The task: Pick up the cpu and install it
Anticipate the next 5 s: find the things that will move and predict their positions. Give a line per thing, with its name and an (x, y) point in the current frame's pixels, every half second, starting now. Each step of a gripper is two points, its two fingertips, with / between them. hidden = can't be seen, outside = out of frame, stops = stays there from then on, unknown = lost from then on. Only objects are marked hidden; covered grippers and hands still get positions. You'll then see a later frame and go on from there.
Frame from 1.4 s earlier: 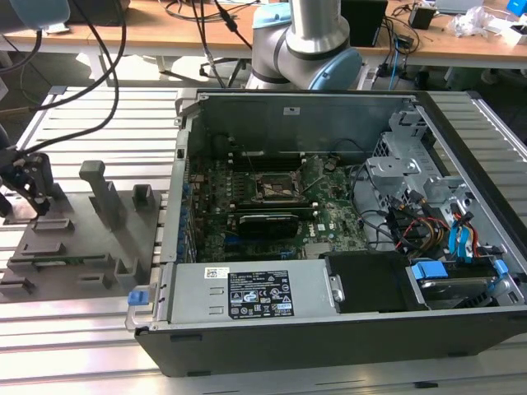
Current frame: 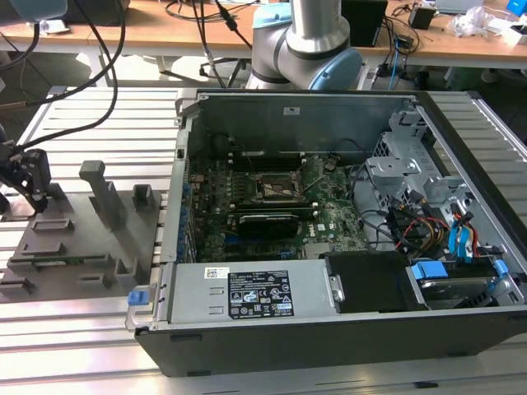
silver square CPU: (18, 207) (17, 205) (16, 203) (15, 202) (13, 200) (11, 197) (9, 195) (7, 193) (5, 190) (4, 187) (3, 184)
gripper: (42, 210)/(10, 212) (42, 209)/(10, 211) (41, 208)/(9, 210) (39, 206)/(7, 208) (37, 204)/(5, 205) (36, 201)/(3, 203) (34, 199)/(1, 200) (32, 197)/outside (30, 194)/outside (28, 191)/outside (26, 187)/outside

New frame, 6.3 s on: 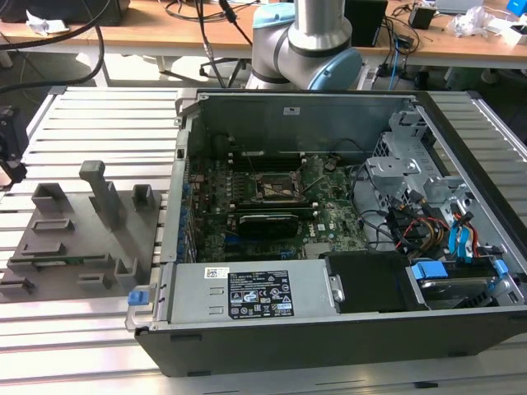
silver square CPU: (0, 176) hidden hidden hidden hidden hidden hidden hidden hidden hidden (1, 146)
gripper: (21, 181)/outside (19, 178)/outside (16, 174)/outside (13, 171)/outside (9, 164)/outside (2, 154)/outside outside outside (4, 151)/outside (14, 151)/outside (22, 151)/outside

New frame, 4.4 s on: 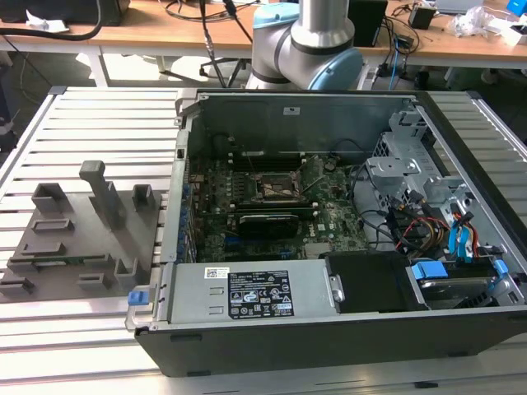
silver square CPU: hidden hidden (5, 146) (14, 146) (25, 146) (35, 146) (45, 146) (56, 146) (64, 146) (73, 146) (84, 146)
gripper: (12, 151)/outside (20, 151)/outside (29, 151)/outside (38, 151)/outside (51, 151)/(13, 153) (61, 151)/(23, 153) (70, 151)/(32, 153) (81, 151)/(43, 153) (90, 151)/(53, 153) (98, 151)/(61, 153) (108, 151)/(71, 152)

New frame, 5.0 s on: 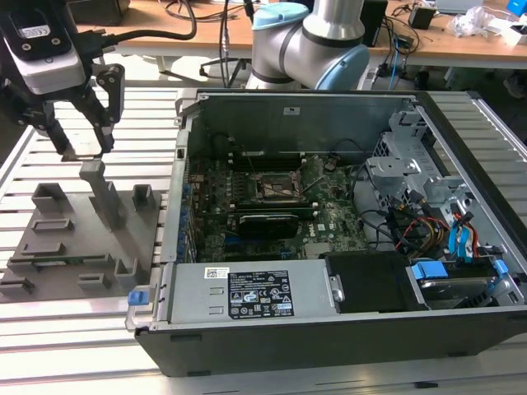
silver square CPU: (84, 146) (95, 146) (105, 146) (113, 146) (122, 146) (129, 146) (134, 146) (140, 146) (146, 146) (153, 146) (160, 146)
gripper: (108, 151)/(71, 152) (115, 151)/(78, 152) (129, 150)/(92, 152) (137, 150)/(100, 152) (145, 150)/(108, 152) (152, 150)/(116, 152) (158, 150)/(121, 152) (163, 150)/(126, 152) (170, 150)/(133, 152) (175, 150)/(139, 152) (181, 150)/(144, 152)

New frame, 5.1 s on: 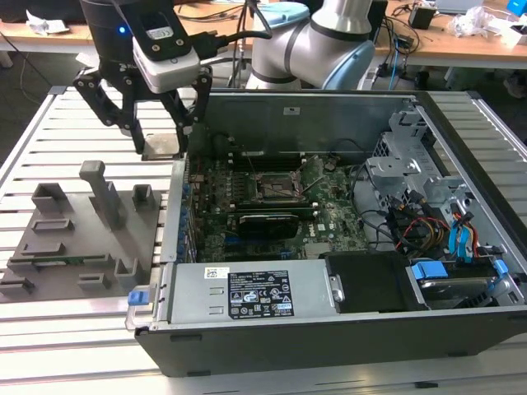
silver square CPU: (161, 146) (170, 146) (179, 145) (187, 144) (198, 142) (209, 141) (217, 141) (225, 141) (233, 141) (239, 141) (250, 141)
gripper: (182, 150)/(146, 152) (190, 150)/(154, 152) (201, 150)/(166, 152) (208, 148)/(173, 150) (216, 147)/(182, 148) (228, 145)/(194, 147) (235, 145)/(202, 146) (242, 145)/(209, 146) (249, 145)/(216, 146) (258, 145)/(225, 146) (270, 145)/(237, 147)

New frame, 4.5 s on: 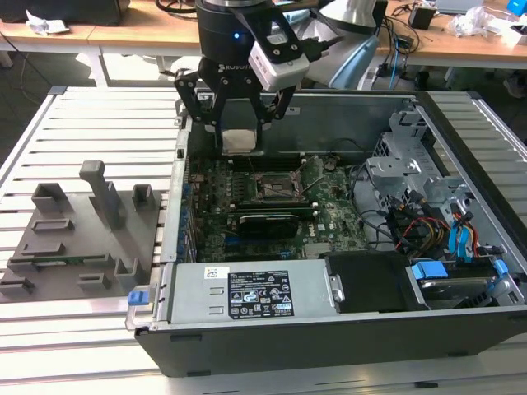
silver square CPU: (239, 141) (250, 141) (260, 143) (269, 146) (274, 145) (279, 145) (282, 146) (283, 145) (285, 145) (290, 146) (292, 146)
gripper: (258, 145)/(225, 146) (270, 145)/(237, 147) (279, 147)/(247, 148) (284, 149)/(252, 151) (290, 149)/(259, 150) (294, 149)/(263, 150) (296, 150)/(266, 151) (297, 150)/(267, 151) (298, 148)/(269, 150) (303, 149)/(275, 150) (306, 150)/(278, 151)

